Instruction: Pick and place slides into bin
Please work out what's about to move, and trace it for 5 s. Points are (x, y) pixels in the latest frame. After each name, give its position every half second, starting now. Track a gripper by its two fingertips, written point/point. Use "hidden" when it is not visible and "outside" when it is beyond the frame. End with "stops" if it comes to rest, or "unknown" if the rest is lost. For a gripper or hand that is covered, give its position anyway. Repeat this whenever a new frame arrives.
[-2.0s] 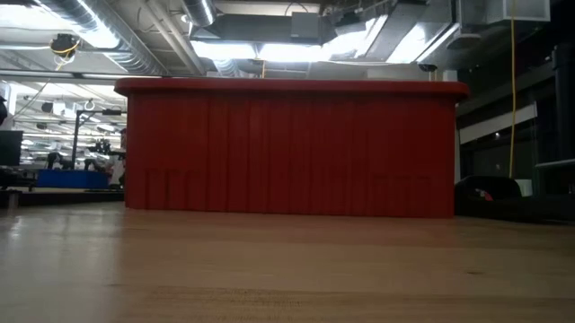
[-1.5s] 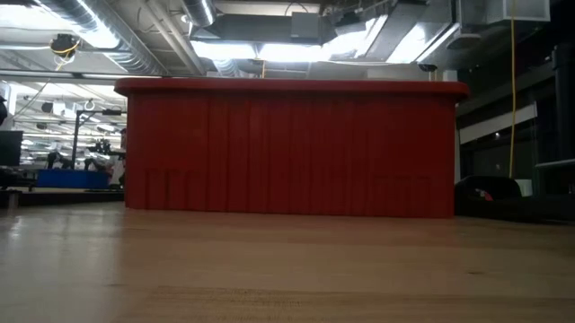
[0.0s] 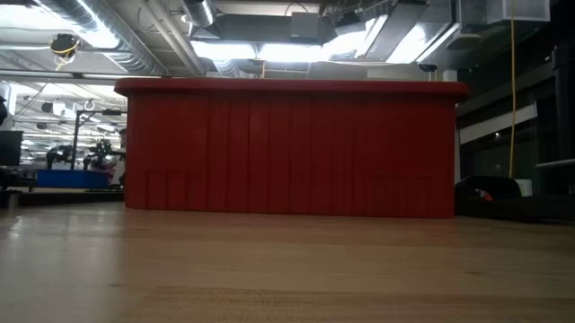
pink slide sandal: hidden hidden hidden hidden hidden (473, 48) (384, 16) (338, 7) (330, 5) (329, 14) (319, 41)
robot's left gripper: outside (199, 3)/outside (199, 3)/outside (199, 3)/outside (199, 3)/outside outside outside outside outside outside outside
robot's right gripper: outside outside outside outside outside (475, 23)/(475, 24) outside outside outside (333, 1)/(334, 0) (323, 28)/(324, 28)

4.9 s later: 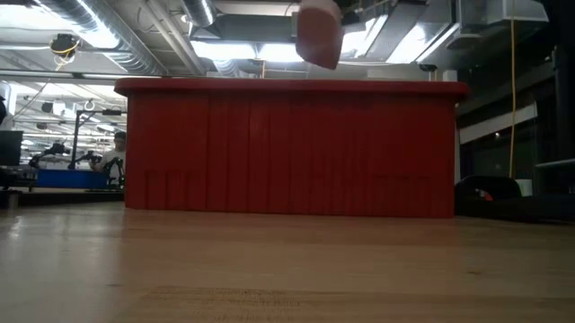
pink slide sandal: (319, 30) (317, 82) hidden hidden hidden hidden hidden hidden hidden hidden hidden
robot's right gripper: (324, 22)/(325, 22) (321, 62)/(321, 61) (320, 109)/(320, 108) (322, 135)/(322, 134) (326, 145)/(326, 145) (326, 149)/(326, 148) (326, 159)/(326, 159) (329, 164)/(329, 163) (328, 165)/(329, 162) (326, 167)/(328, 160) (323, 156)/(325, 148)

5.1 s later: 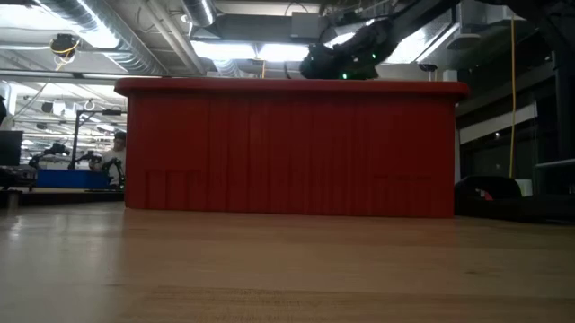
robot's right gripper: (321, 151)/(323, 143) (307, 106)/(309, 105) (315, 69)/(315, 69) (313, 39)/(313, 39) (330, 1)/(330, 1) outside outside outside outside outside outside

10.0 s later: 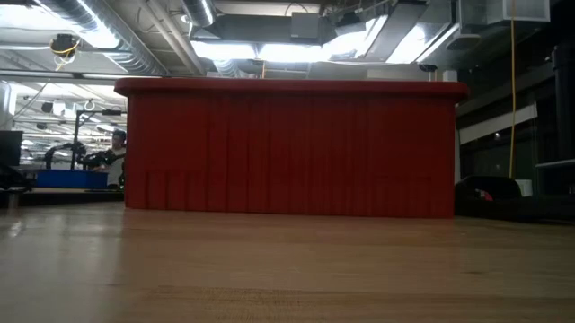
black slide sandal: hidden hidden (50, 79) (141, 47) (250, 13) hidden (281, 4) (278, 20) (270, 38) (268, 44) (267, 51)
robot's left gripper: outside outside outside outside outside outside outside (270, 6)/(270, 6) (265, 29)/(265, 29) (262, 35)/(262, 35) (264, 49)/(264, 49)

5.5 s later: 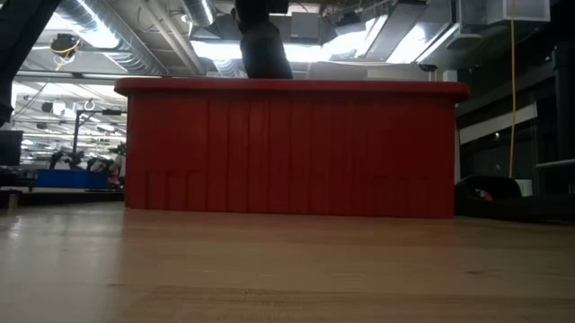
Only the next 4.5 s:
black slide sandal: (266, 57) (249, 88) hidden hidden hidden hidden hidden hidden hidden hidden
robot's left gripper: (260, 54)/(260, 54) (245, 81)/(245, 82) (235, 116)/(235, 116) (228, 132)/(228, 132) (225, 134)/(225, 134) (218, 138)/(218, 138) (212, 156)/(212, 156) (215, 155)/(215, 155) (212, 156)/(212, 157) (212, 157)/(212, 160)
robot's right gripper: outside outside (361, 14)/(361, 14) stops

